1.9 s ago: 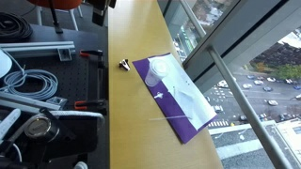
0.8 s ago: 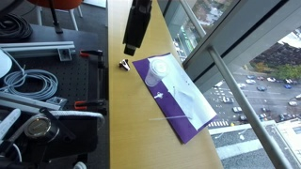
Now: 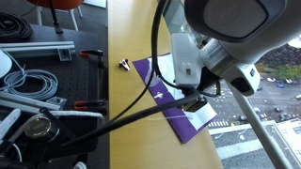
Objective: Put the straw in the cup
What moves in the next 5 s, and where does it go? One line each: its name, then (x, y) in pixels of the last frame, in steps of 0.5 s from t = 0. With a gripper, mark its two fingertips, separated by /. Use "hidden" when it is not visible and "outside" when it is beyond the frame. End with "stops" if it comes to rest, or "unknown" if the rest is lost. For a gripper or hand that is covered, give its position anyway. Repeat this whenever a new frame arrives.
clear plastic straw: (170, 118) (170, 118) (170, 118) (170, 118) (170, 119) (171, 119) (173, 119) (173, 116) (166, 97) (157, 67) (149, 49)
gripper: (179, 107)/(175, 84) (180, 110)/(176, 88) (175, 113)/(172, 92) (172, 123)/(170, 103) (172, 127)/(170, 108) (171, 124)/(170, 113) (172, 116)/(172, 116) (171, 115)/(171, 115) (168, 98)/(168, 98) (160, 68)/(160, 68) (151, 54)/(151, 53)

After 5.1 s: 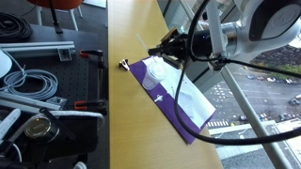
clear plastic straw: (147, 48) (147, 53) (150, 59) (152, 57) (153, 56) (153, 56) (151, 57) (149, 58) (149, 60) stops
gripper: (148, 54)/(148, 54) (147, 58)/(147, 57) (151, 61)/(151, 61) (153, 60)/(153, 60) (152, 59)/(152, 59) (154, 59)/(154, 58) (152, 60)/(152, 60) (148, 61)/(148, 61) (148, 64)/(148, 63) stops

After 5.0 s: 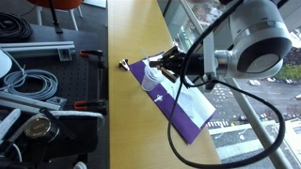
gripper: (149, 65)/(149, 65) (148, 66)/(148, 66) (150, 72)/(151, 66) (154, 78)/(158, 59) (155, 74)/(159, 53) (158, 68)/(159, 46) (172, 65)/(165, 43) (183, 71)/(173, 54) (185, 65)/(173, 52) (183, 65)/(170, 51) (179, 57)/(166, 45)

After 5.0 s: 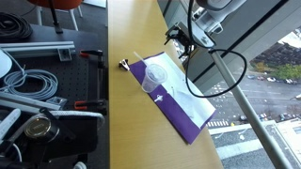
gripper: (179, 57)/(166, 45) (172, 48)/(157, 36) (167, 42)/(150, 31) (165, 48)/(146, 38) (157, 45)/(134, 34) (152, 51)/(127, 40) (151, 58)/(127, 48) (160, 59)/(139, 52) (165, 57)/(146, 50) (153, 52)/(130, 43) (159, 51)/(136, 43)

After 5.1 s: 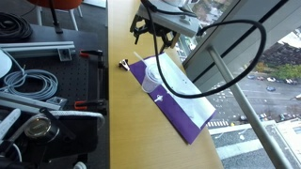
clear plastic straw: (145, 64) (145, 64) (145, 64) (145, 64) (145, 64) (145, 64) (145, 64) (146, 64) (149, 67) (150, 70) (150, 70)
gripper: (159, 52)/(137, 44) (158, 54)/(137, 46) (158, 54)/(137, 46) (156, 56)/(134, 47) (152, 54)/(128, 45) (153, 60)/(128, 51) (152, 62)/(128, 53) (154, 64)/(130, 56) (161, 64)/(138, 56) (174, 61)/(150, 54) (169, 61)/(145, 54)

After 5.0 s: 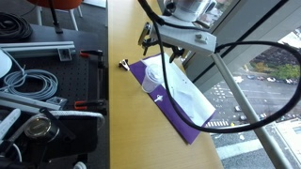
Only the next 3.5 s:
clear plastic straw: (150, 70) (150, 70) (150, 70) (150, 70) (150, 70) (151, 71) (155, 76) (155, 76)
gripper: (169, 61)/(145, 54) (157, 60)/(132, 53) (161, 61)/(135, 54) (162, 65)/(136, 57) (162, 69)/(138, 61) (169, 70)/(145, 63) (178, 69)/(155, 63) (177, 67)/(155, 62)

